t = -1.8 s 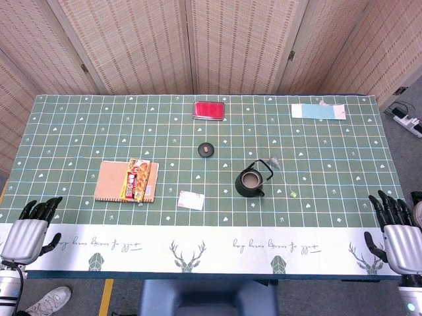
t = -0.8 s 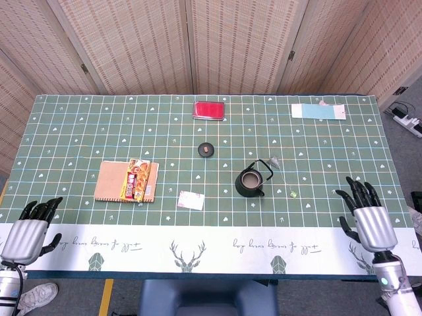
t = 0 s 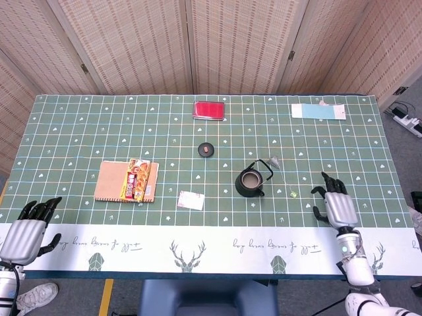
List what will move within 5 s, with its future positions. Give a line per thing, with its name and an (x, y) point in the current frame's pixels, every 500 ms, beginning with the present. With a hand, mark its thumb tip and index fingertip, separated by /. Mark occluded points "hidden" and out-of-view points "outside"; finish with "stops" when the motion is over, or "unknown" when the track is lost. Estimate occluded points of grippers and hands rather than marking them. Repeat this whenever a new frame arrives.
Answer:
right robot hand: (315, 207)/(312, 192) (306, 202)/(304, 189) (298, 198)/(297, 186) (295, 199)/(293, 188) (294, 199)/(293, 189) (293, 199)/(292, 191) (293, 198)/(293, 191) (293, 197)/(293, 192) (293, 197)/(293, 193) (294, 196)/(294, 193) (296, 192)/(296, 190)

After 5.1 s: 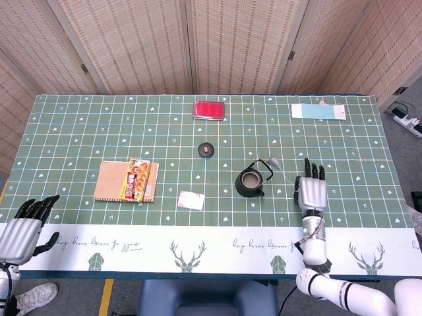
tea bag with string and green tag: (274, 163) (278, 184) (267, 181) (259, 180) (251, 177) (250, 179) (251, 180) (251, 180) hidden (251, 180) (251, 180)
left robot hand: (58, 232)/(59, 196) (58, 232)/(60, 196) (55, 231)/(56, 194) (52, 229)/(52, 192) (51, 230)/(50, 192) (51, 230)/(50, 192) (51, 230)/(50, 192) (48, 230)/(46, 192) (46, 229)/(44, 192) (43, 229)/(41, 194) (42, 228)/(41, 194)
right robot hand: (296, 192)/(296, 189) (292, 179)/(292, 175) (282, 167)/(282, 164) (272, 159)/(272, 157) (262, 158)/(263, 155) (262, 163)/(262, 160) (259, 175)/(259, 171) (249, 190)/(247, 186) (242, 197)/(240, 192) (246, 198)/(243, 192) (256, 192)/(251, 183)

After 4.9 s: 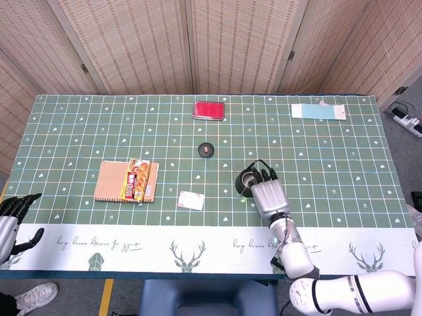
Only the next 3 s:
left robot hand: (42, 228)/(42, 194) (41, 228)/(39, 193) (38, 227)/(36, 192) (36, 226)/(34, 192) (35, 226)/(32, 192) (36, 227)/(33, 192) (40, 229)/(39, 194)
right robot hand: (254, 192)/(249, 182) (263, 194)/(259, 186) (258, 191)/(254, 183) (253, 189)/(250, 181) (249, 188)/(249, 180) (251, 198)/(247, 179) (282, 199)/(275, 166)

